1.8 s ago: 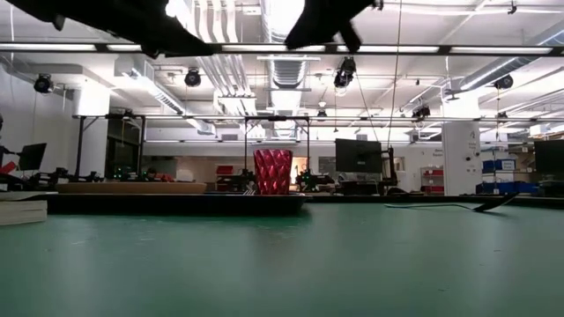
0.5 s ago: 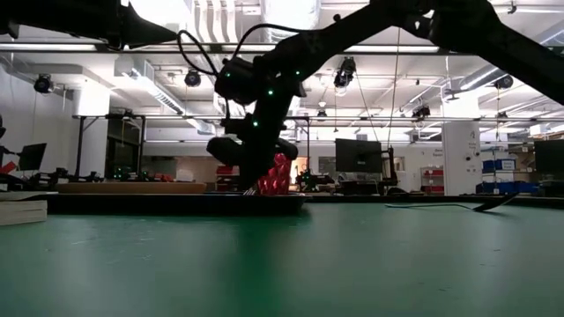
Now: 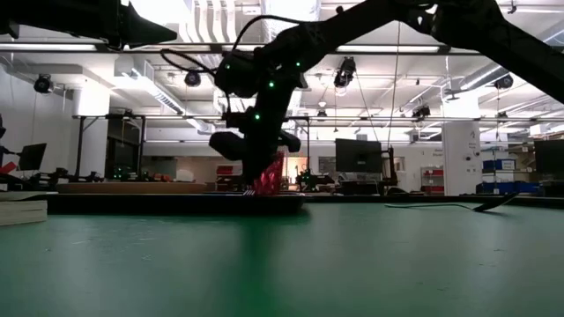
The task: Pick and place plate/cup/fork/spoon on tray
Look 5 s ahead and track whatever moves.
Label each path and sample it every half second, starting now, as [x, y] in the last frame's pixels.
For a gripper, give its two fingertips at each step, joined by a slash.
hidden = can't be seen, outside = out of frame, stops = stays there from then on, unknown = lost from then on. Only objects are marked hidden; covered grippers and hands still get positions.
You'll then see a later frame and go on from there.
metal spoon: [462, 205] [462, 205] [462, 205] [462, 205] [462, 205] [460, 203] [456, 200] [441, 196] [408, 191] [375, 186] [361, 192]
robot's left gripper: [174, 39]/[174, 39] [174, 39]/[174, 39] [174, 40]/[174, 40] [174, 42]/[174, 42] [174, 43]/[174, 43] [174, 43]/[174, 43] [174, 42]/[174, 42] [174, 42]/[174, 42] [187, 35]/[187, 35] [197, 51]/[197, 51] [211, 51]/[211, 51]
robot's right gripper: [249, 183]/[249, 183] [262, 155]/[262, 155] [333, 163]/[333, 163] [382, 184]/[382, 184] [408, 190]/[408, 189] [438, 210]/[445, 204] [439, 214]/[439, 214] [409, 176]/[409, 176] [355, 121]/[355, 121] [334, 162]/[334, 162] [343, 220]/[342, 219]

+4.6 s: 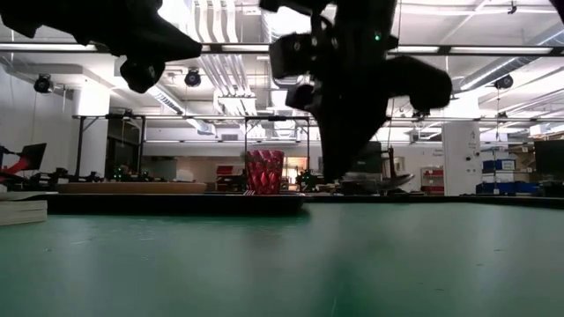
metal spoon: [368, 185] [359, 194] [349, 203] [339, 212] [339, 212] [339, 212] [339, 212] [338, 210] [306, 156] [276, 151] [263, 178]
robot's left gripper: [197, 51]/[197, 51] [216, 51]/[216, 50] [216, 52]/[216, 51] [252, 65]/[253, 65] [295, 121]/[295, 121] [324, 165]/[326, 165] [323, 199]/[334, 203] [326, 206]/[326, 206] [309, 141]/[309, 141] [263, 147]/[263, 147] [255, 179]/[256, 179]
robot's right gripper: [333, 178]/[333, 178] [341, 219]/[339, 218] [355, 182]/[343, 178] [355, 61]/[348, 62] outside outside outside outside outside outside outside

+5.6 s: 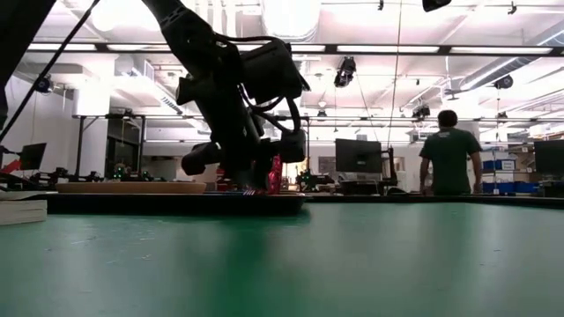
robot's left gripper: [257, 181]/[259, 181] [262, 164]/[264, 164] [248, 75]/[249, 75] [212, 47]/[213, 47] [195, 42]/[195, 43] [185, 42]/[185, 42] [181, 49]/[182, 50] [176, 50]/[176, 51] stops
robot's right gripper: outside outside outside [316, 23]/[317, 27] [278, 74]/[281, 77] [268, 113]/[272, 114] [254, 149]/[257, 150] [259, 162]/[263, 163] [238, 151]/[242, 152] [234, 182]/[238, 183] [252, 203]/[255, 203]

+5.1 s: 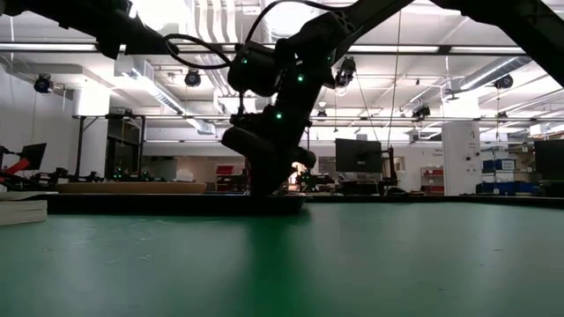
robot's right gripper: [254, 202]/[257, 202] [253, 204]/[256, 203] [256, 203]/[259, 203] [209, 177]/[213, 178] [213, 194]/[217, 194] [217, 201]/[221, 201] [229, 203]/[233, 202] [255, 187]/[257, 186] [260, 185]/[261, 185] [256, 197]/[256, 197] [258, 203]/[258, 203]

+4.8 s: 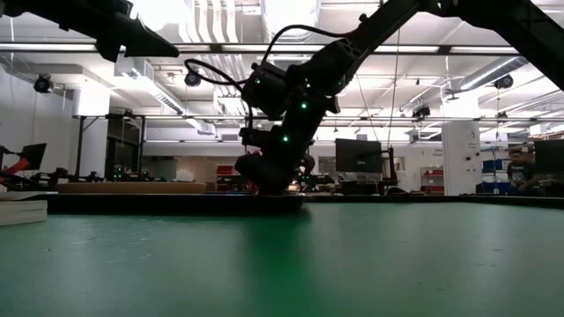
robot's left gripper: [175, 52]/[175, 52] [175, 52]/[175, 52] [175, 52]/[175, 52] [175, 52]/[175, 52] [177, 52]/[177, 52] [170, 34]/[170, 34] [151, 44]/[151, 44] [137, 56]/[136, 56] [120, 49]/[119, 48] [128, 73]/[127, 72] [135, 71]/[134, 70]
robot's right gripper: [260, 202]/[260, 202] [250, 196]/[250, 196] [256, 203]/[256, 203] [253, 203]/[253, 203] [233, 137]/[233, 137] [288, 63]/[288, 63] [367, 29]/[367, 29] [410, 26]/[410, 26] [431, 31]/[431, 31] [435, 70]/[435, 70] [436, 93]/[436, 93]

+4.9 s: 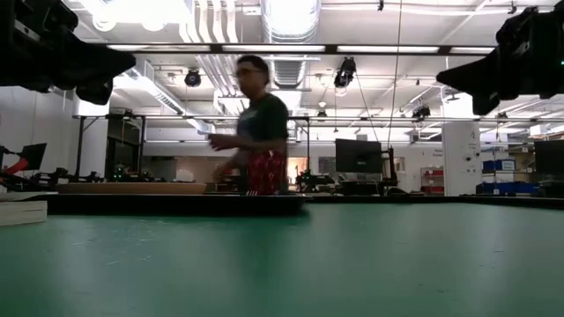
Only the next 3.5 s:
robot's left gripper: [134, 69]/[133, 68] [135, 73]/[134, 72] [136, 77]/[135, 76] [136, 85]/[135, 84] [137, 94]/[136, 93] [137, 102]/[136, 101] [137, 108]/[136, 108] unknown

